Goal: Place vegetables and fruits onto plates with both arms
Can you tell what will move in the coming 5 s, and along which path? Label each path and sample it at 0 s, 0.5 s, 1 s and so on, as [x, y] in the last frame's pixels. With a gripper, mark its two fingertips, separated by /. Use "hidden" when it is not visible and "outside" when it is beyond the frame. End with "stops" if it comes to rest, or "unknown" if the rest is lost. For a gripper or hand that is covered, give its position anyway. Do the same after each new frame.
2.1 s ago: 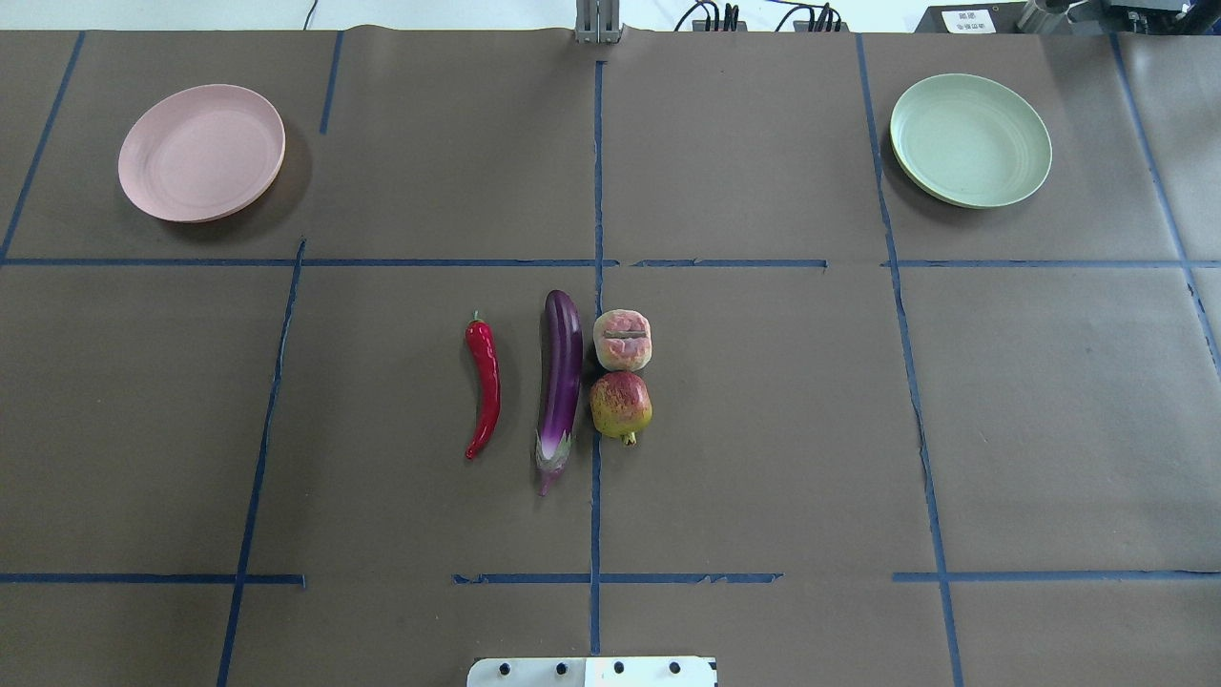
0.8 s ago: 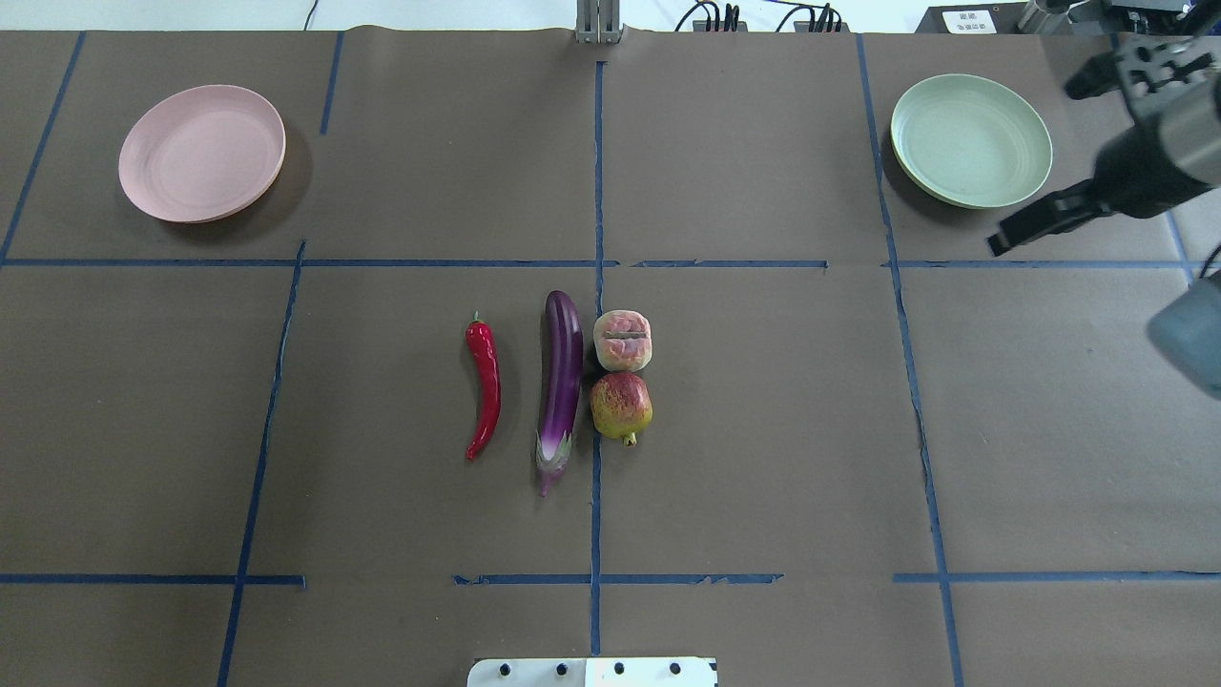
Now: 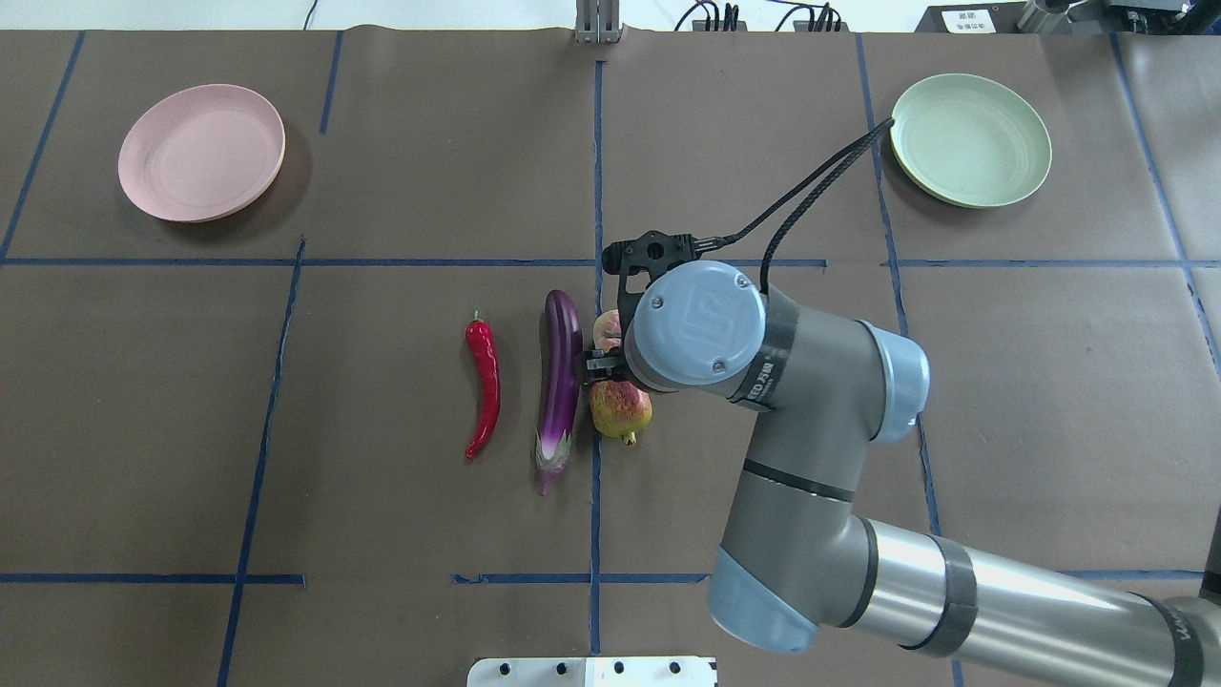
pomegranate: [620, 406] [620, 406] [621, 405] [662, 347] [709, 285] [900, 143] [989, 150] hidden hidden hidden [1011, 172]
robot's right gripper: [610, 371]/[685, 361] [588, 392]/[659, 380] [586, 398]/[650, 387] [598, 373]/[656, 365] [704, 244]/[765, 232] [865, 136]/[918, 118] [967, 144]/[1011, 126] [983, 163]/[1035, 145] [937, 138]/[998, 123] [781, 176]/[849, 170] [591, 285]/[666, 281]

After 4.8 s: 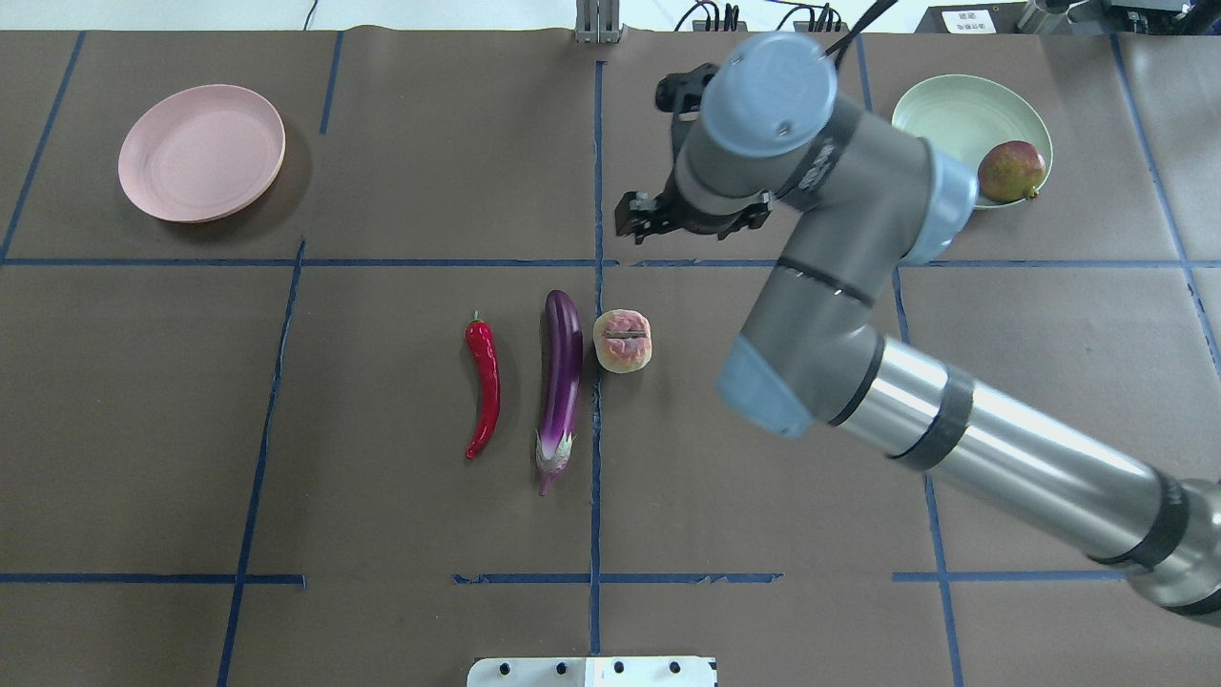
pale pink peach: [622, 340] [622, 340] [622, 340] [622, 340] [658, 283] [763, 199] [916, 126] [952, 120] [946, 127] stops
robot's right gripper: [649, 236]/[723, 231] [570, 330]/[644, 324] [590, 348]/[660, 341] [593, 351]/[658, 344] [613, 310]/[664, 306] [761, 173]/[813, 160] [914, 119]/[959, 102] [933, 132]/[976, 115] [931, 127]/[991, 106] [1008, 82]/[1076, 63] [1177, 129]/outside

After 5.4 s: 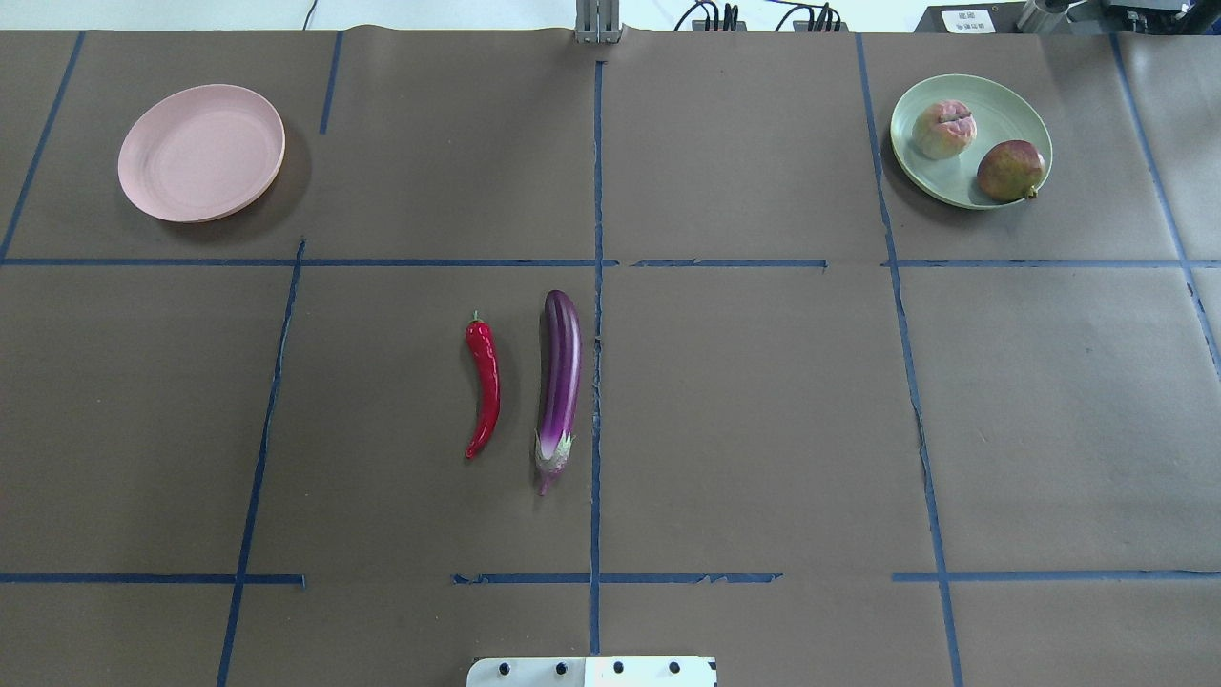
purple eggplant: [561, 387] [561, 387] [561, 387] [561, 387] [561, 387] [564, 374] [423, 257] [269, 132] [230, 136] [206, 145] [204, 145]
robot's left gripper: outside/[0, 194] [224, 256]/[298, 260] [449, 354]/[524, 355] [515, 383]/[586, 384] [533, 403]/[592, 404] [558, 396]/[581, 396] [465, 265]/[489, 262] [275, 152]/[299, 152] [192, 153]/[214, 156] [172, 146]/[228, 154] [238, 176]/[308, 188]

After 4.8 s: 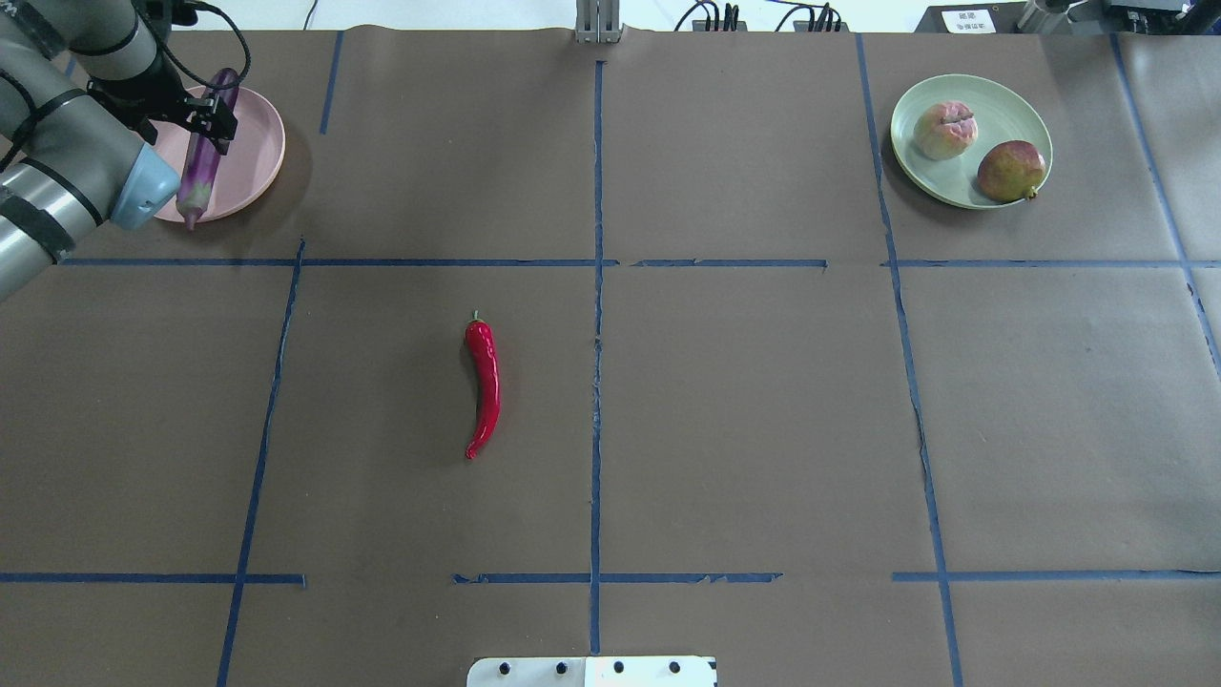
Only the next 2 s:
robot's left gripper: [190, 138]/[260, 149] [333, 280]/[404, 287] [439, 374]/[510, 373] [471, 385]/[517, 383] [483, 361]/[499, 360]

